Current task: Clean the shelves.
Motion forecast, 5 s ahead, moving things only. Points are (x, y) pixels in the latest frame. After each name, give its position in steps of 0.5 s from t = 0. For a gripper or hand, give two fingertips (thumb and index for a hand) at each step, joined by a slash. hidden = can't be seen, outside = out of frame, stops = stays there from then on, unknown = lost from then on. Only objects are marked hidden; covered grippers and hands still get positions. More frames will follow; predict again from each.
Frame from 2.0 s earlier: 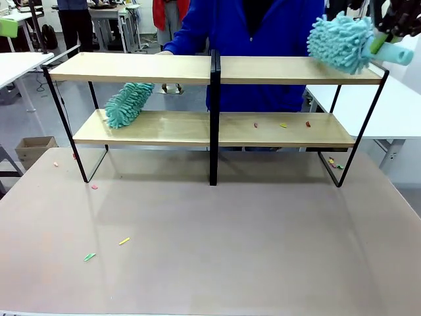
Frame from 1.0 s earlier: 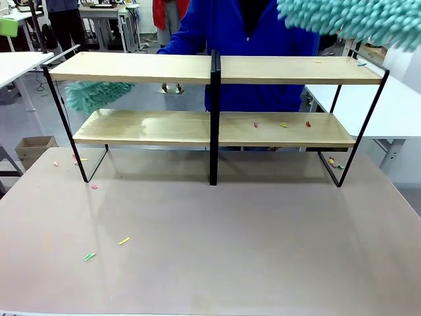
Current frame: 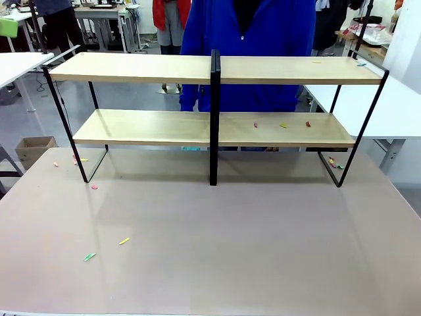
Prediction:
light blue fluffy duster: hidden (382, 9) (373, 16) (359, 29) (345, 41) (375, 49) (385, 53) (368, 38) (357, 14) hidden hidden
teal fluffy duster: (191, 146) hidden hidden hidden (232, 89) (232, 71) (234, 90) (240, 100) (253, 103) (267, 104) (277, 105)
light blue scrap: (361, 64) (361, 64) hidden hidden hidden hidden (339, 136) stops
thin yellow scrap: (317, 62) (317, 62) hidden hidden hidden hidden hidden (358, 68) stops
human hand: outside outside outside outside (207, 55)/(202, 61) (218, 41)/(213, 50) (244, 61)/(236, 67) outside outside outside outside
robot's right gripper: outside outside (396, 24)/(396, 19) (366, 37)/(362, 35) (393, 45)/(388, 43) outside/(415, 48) outside outside outside outside outside

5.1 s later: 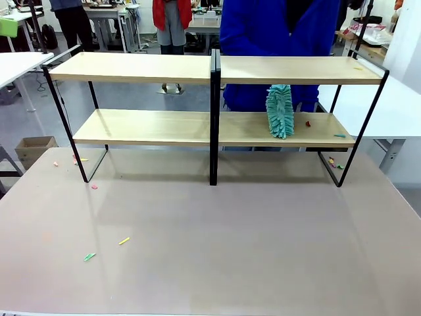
light blue fluffy duster: hidden (393, 7) (350, 25) (372, 45) (392, 55) (388, 22) (362, 13) hidden hidden hidden hidden
teal fluffy duster: (279, 105) (288, 106) (299, 107) (308, 108) (316, 109) (324, 110) (333, 108) (312, 96) hidden hidden hidden
red scrap: (308, 124) (308, 124) hidden hidden hidden hidden (322, 169) stops
light blue scrap: (339, 136) (339, 136) (339, 136) (339, 136) hidden hidden (338, 176) stops
thin yellow scrap: (358, 68) (358, 68) (358, 68) hidden hidden (376, 190) stops
human hand: outside outside (294, 81)/(288, 88) (298, 83)/(292, 91) (303, 85)/(297, 92) (309, 86)/(304, 93) (312, 86)/(307, 93) outside outside outside outside

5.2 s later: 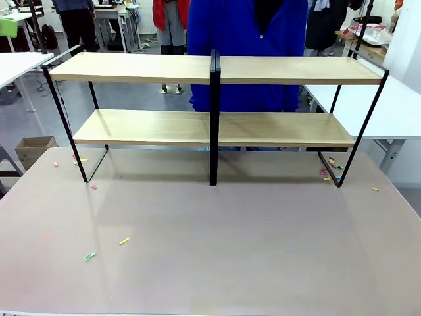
light blue fluffy duster: hidden hidden (334, 151) (331, 167) (325, 192) (320, 208) (319, 215) (325, 212) (326, 224) (325, 228) (325, 228)
robot's left gripper: (15, 30)/outside (15, 30)/outside (30, 51)/(7, 42) (43, 81)/(52, 107) outside outside stops
robot's right gripper: outside outside outside (407, 217)/(407, 214) outside (411, 228)/(411, 224) (386, 221)/(385, 218) (403, 211)/(393, 191) outside outside outside

